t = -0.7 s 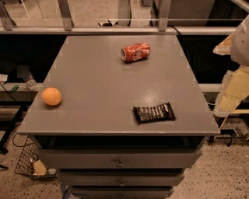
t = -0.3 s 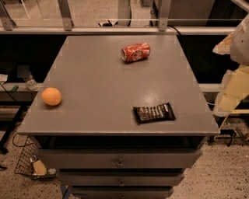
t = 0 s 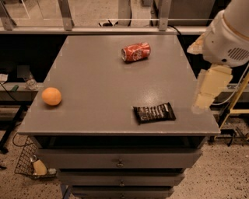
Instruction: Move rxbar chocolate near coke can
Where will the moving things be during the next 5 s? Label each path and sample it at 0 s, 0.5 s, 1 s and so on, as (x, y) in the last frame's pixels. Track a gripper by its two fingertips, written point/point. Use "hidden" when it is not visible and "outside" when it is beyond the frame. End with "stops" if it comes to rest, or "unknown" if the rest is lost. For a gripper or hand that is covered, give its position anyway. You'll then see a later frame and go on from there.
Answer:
black chocolate rxbar: (154, 113) (154, 113) (154, 113) (154, 113) (154, 113) (154, 113) (154, 113) (154, 106) (157, 96) (161, 88) (158, 77)
robot gripper with yellow fingers: (198, 112)/(188, 51) (166, 116)/(152, 60) (153, 120)/(139, 69) (153, 122)/(140, 76) (156, 124)/(146, 80) (154, 123)/(147, 86) (154, 123)/(148, 92) (152, 114)/(149, 96) (155, 98)/(153, 90) (159, 86)/(156, 82) (156, 75)/(154, 72)

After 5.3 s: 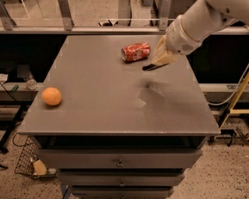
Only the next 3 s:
black chocolate rxbar: (156, 66) (149, 60) (143, 62) (142, 63) (140, 63) (141, 67) (141, 67)
robot gripper with yellow fingers: (153, 64)/(151, 61) (148, 58)/(146, 55) (142, 61)/(140, 58) (141, 62)/(139, 59) (140, 63)/(139, 59) (143, 72)/(143, 48) (152, 77)/(153, 34)

